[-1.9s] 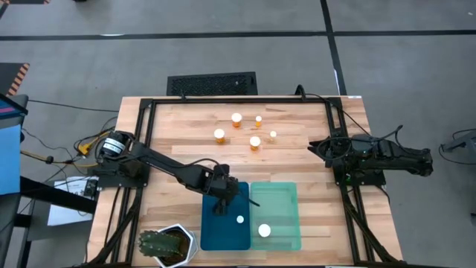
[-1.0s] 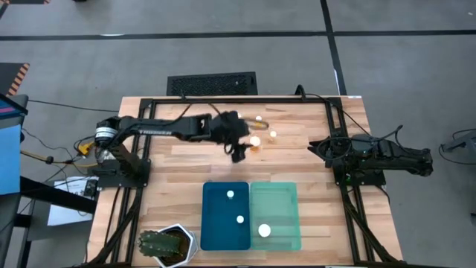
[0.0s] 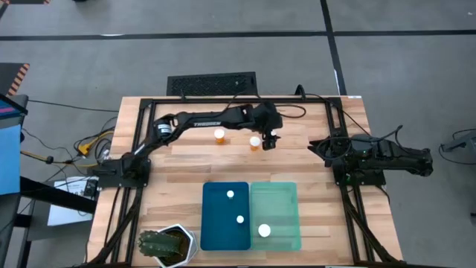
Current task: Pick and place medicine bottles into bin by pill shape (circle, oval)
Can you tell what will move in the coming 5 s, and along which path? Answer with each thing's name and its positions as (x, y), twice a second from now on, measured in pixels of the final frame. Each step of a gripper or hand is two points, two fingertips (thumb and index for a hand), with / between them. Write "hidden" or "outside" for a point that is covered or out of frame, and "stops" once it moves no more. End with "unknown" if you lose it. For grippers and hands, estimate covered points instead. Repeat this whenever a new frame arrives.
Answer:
small pale white-capped bottle: (273, 136) (273, 136) (273, 136) (273, 136) (273, 136) (274, 135) (276, 132) (263, 135) (242, 147) hidden (220, 191)
robot's left gripper: (278, 124)/(280, 137) (275, 131)/(276, 144) (275, 128)/(276, 140) (275, 129)/(275, 141) (274, 132)/(274, 140) (274, 133)/(274, 138) (277, 127)/(278, 132) (267, 132)/(267, 138) (220, 165)/(222, 171) (220, 183)/(222, 189) (220, 186)/(222, 192)

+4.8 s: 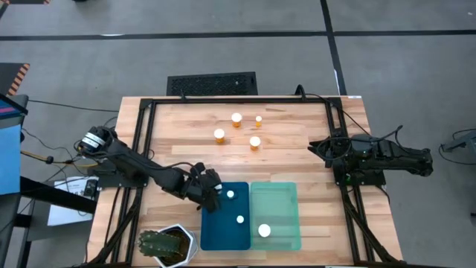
small pale white-capped bottle: (218, 188) (223, 196) (230, 201) hidden hidden hidden hidden hidden hidden hidden (230, 207)
robot's left gripper: (219, 184)/(221, 190) (224, 199)/(226, 205) (231, 197)/(231, 203) (235, 203)/(235, 210) (229, 202)/(231, 209) (231, 201)/(233, 208) (232, 202)/(234, 209) (231, 203)/(232, 209) (231, 203)/(232, 209) (229, 201)/(231, 213) (221, 189)/(225, 201)

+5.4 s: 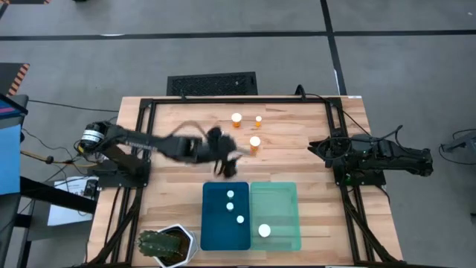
robot's left gripper: (238, 141)/(243, 153) (248, 104)/(253, 115) (263, 102)/(268, 113) (259, 112)/(263, 122) (259, 111)/(263, 122) (257, 112)/(260, 122) (257, 113)/(260, 123) (256, 113)/(260, 124) (258, 114)/(261, 123) (258, 113)/(260, 120) (258, 114)/(259, 118)

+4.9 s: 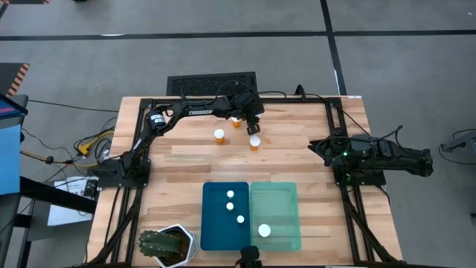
robot's left gripper: (258, 114)/(259, 119) (258, 114)/(258, 117) (260, 114)/(261, 116) (264, 112)/(267, 121) (231, 85)/(240, 98) (207, 78)/(217, 90) stops
robot's right gripper: (308, 146)/(310, 142) (308, 146)/(310, 142) (308, 146)/(310, 142) (293, 134)/(297, 130) (266, 122)/(275, 116) (254, 126)/(262, 119) (254, 124)/(263, 118) (254, 129)/(262, 124) (254, 126)/(260, 122) (257, 124)/(257, 124) (250, 126)/(255, 122)

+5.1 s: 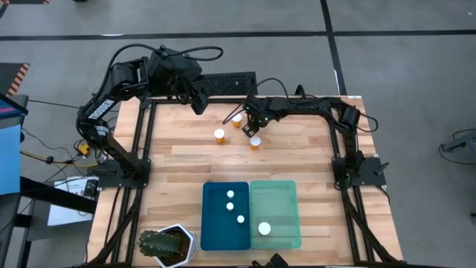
human hand: outside outside outside outside outside outside outside outside outside (277, 262)/(286, 254) (282, 255)/(291, 246)
robot's left gripper: (204, 78)/(214, 91) (204, 78)/(214, 91) (204, 78)/(214, 91) (205, 79)/(214, 93) (204, 81)/(213, 95) (204, 81)/(213, 94) (220, 81)/(228, 92) (239, 91)/(248, 96) (229, 94)/(234, 97) (199, 78)/(206, 81) (197, 81)/(205, 85)
robot's right gripper: (250, 127)/(256, 122) (250, 116)/(257, 110) (249, 115)/(257, 109) (253, 120)/(261, 115) (253, 124)/(261, 119) (252, 123)/(260, 118) (260, 109)/(267, 102) (281, 95)/(289, 88) (259, 99)/(262, 95) (248, 106)/(248, 106) (252, 110)/(252, 109)

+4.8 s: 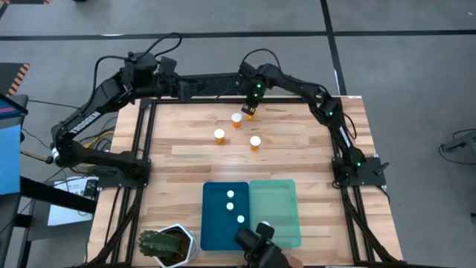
human hand: (275, 262)/(284, 254) (292, 244)/(301, 234) (295, 223)/(301, 212) (291, 226)/(298, 216) outside outside outside outside outside outside outside
robot's left gripper: (197, 81)/(205, 85) (197, 84)/(205, 89) (195, 88)/(203, 93) (194, 87)/(202, 93) (224, 88)/(232, 91) (248, 98)/(253, 97) (252, 102)/(252, 102) (253, 107)/(253, 107) (255, 107)/(255, 107) (232, 104)/(232, 104) (232, 111)/(232, 111)
robot's right gripper: (249, 107)/(249, 107) (256, 87)/(256, 87) (261, 87)/(261, 87) (258, 96)/(258, 96) (261, 87)/(261, 87) (289, 88)/(289, 88) (303, 103)/(303, 103) (308, 116)/(308, 116) (316, 123)/(316, 123) (315, 127)/(315, 127) (315, 128)/(315, 128)

